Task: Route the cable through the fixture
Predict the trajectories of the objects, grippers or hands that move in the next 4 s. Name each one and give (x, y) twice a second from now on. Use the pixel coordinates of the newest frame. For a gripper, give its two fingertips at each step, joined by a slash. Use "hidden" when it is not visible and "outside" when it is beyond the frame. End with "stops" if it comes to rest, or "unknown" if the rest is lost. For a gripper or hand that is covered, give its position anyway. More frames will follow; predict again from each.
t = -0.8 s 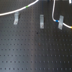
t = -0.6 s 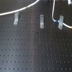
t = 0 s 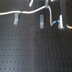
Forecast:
white cable with colored bands: (38, 9) (38, 11) (37, 13) (36, 15) (36, 18) (36, 20) (36, 21) stops
robot gripper: (47, 8)/(47, 6) (44, 9)/(44, 8) (42, 12)/(42, 11) (40, 15)/(40, 14) (37, 19)/(38, 18) (37, 22)/(37, 20) (37, 23)/(37, 21) (37, 24)/(37, 22) (36, 24)/(36, 22)

